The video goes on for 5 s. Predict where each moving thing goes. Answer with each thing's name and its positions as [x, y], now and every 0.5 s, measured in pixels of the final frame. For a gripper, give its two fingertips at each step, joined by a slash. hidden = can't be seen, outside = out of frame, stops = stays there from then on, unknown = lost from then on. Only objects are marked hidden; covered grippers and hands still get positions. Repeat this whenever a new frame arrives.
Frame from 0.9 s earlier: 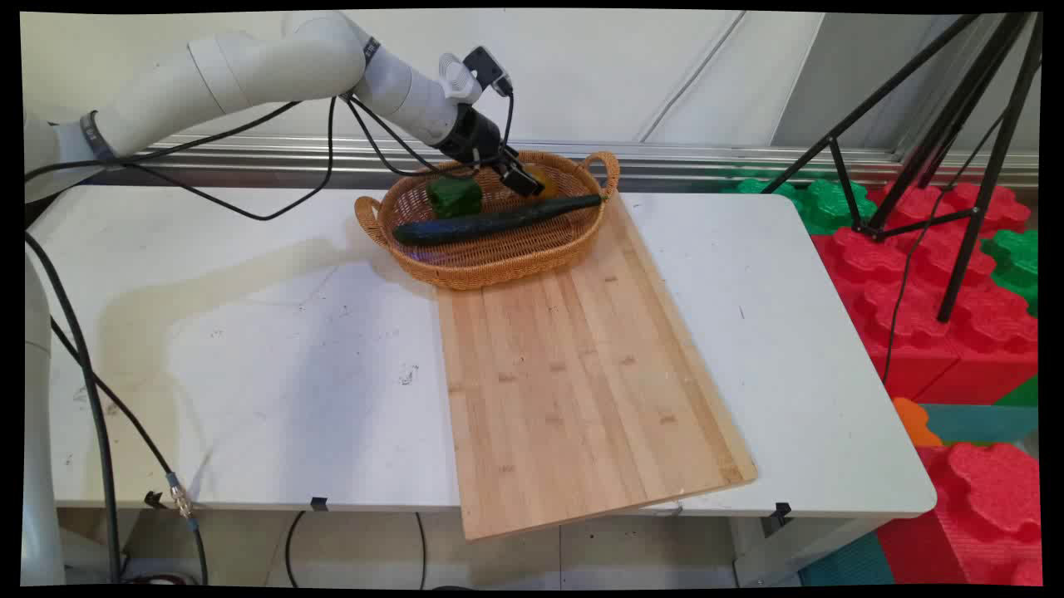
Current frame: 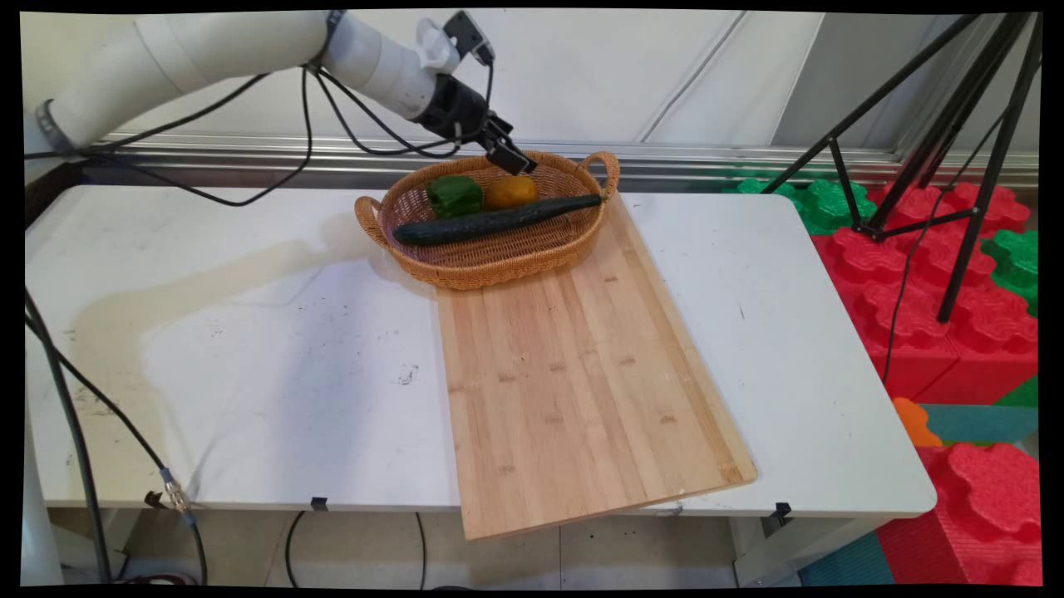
black robot gripper: [522, 174]/[535, 166] [514, 163]/[497, 141] [493, 167]/[475, 132] [471, 172]/[452, 130] [442, 183]/[426, 141] [438, 179]/[419, 137] [446, 173]/[427, 131] [468, 194]/[454, 152] [479, 219]/[471, 181] [491, 240]/[486, 206] [499, 242]/[494, 216]

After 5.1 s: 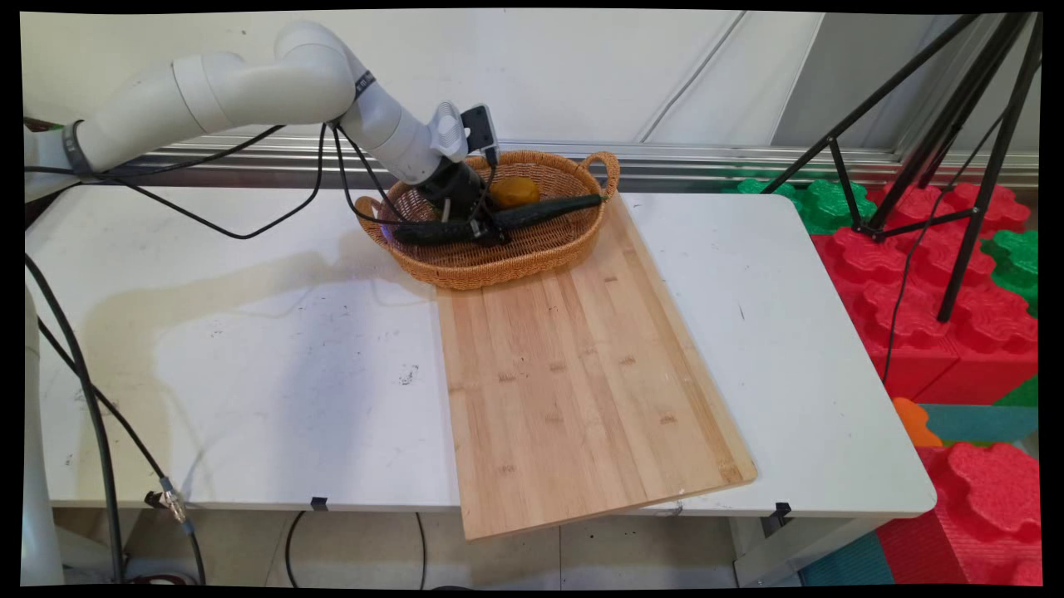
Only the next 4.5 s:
long dark green cucumber: [495, 221] [497, 208] [498, 195] [499, 179] [499, 160] [503, 174] [513, 215] [526, 257] [544, 302] [554, 326]
black robot gripper: [500, 241]/[495, 218] [502, 226]/[498, 203] [503, 211]/[500, 188] [504, 194]/[502, 171] [504, 178]/[502, 155] [503, 196]/[503, 171] [516, 237]/[516, 213] [532, 278]/[531, 255] [550, 321]/[549, 298] [560, 344]/[559, 321]

